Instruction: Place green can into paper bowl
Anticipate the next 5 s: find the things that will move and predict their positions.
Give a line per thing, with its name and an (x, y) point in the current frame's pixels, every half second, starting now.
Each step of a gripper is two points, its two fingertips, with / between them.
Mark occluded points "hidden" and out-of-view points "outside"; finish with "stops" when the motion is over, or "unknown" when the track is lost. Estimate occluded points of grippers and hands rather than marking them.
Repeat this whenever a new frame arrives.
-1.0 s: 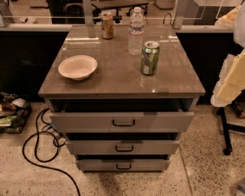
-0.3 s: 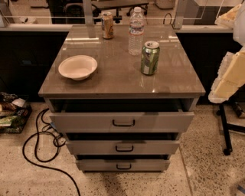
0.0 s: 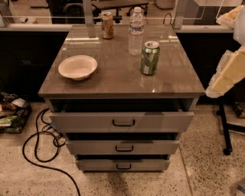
robot gripper: (208, 93)/(217, 21) (201, 84)/(221, 28) (193, 79)/(218, 34) (186, 77)/(211, 38) (178, 73)/(201, 38) (167, 68)/(186, 38) (160, 66)/(176, 39) (154, 64)/(168, 41) (147, 62)/(159, 42) (146, 58)/(154, 45) (145, 56)/(152, 46)

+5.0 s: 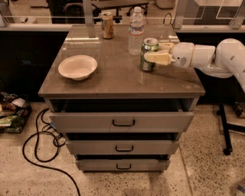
green can: (149, 55) (147, 54) (139, 45) (121, 36) (106, 37) (94, 43) (81, 49) (75, 53) (75, 57) (77, 58) (77, 59)
robot gripper: (145, 56)/(152, 46) (142, 55)/(149, 45) (136, 47)/(142, 36) (116, 35)/(123, 27) (101, 36)/(108, 27) (88, 43)/(96, 33) (75, 49)/(83, 39) (70, 54)/(78, 41) (70, 59)/(78, 45) (72, 61)/(80, 47) (71, 62)/(79, 47)

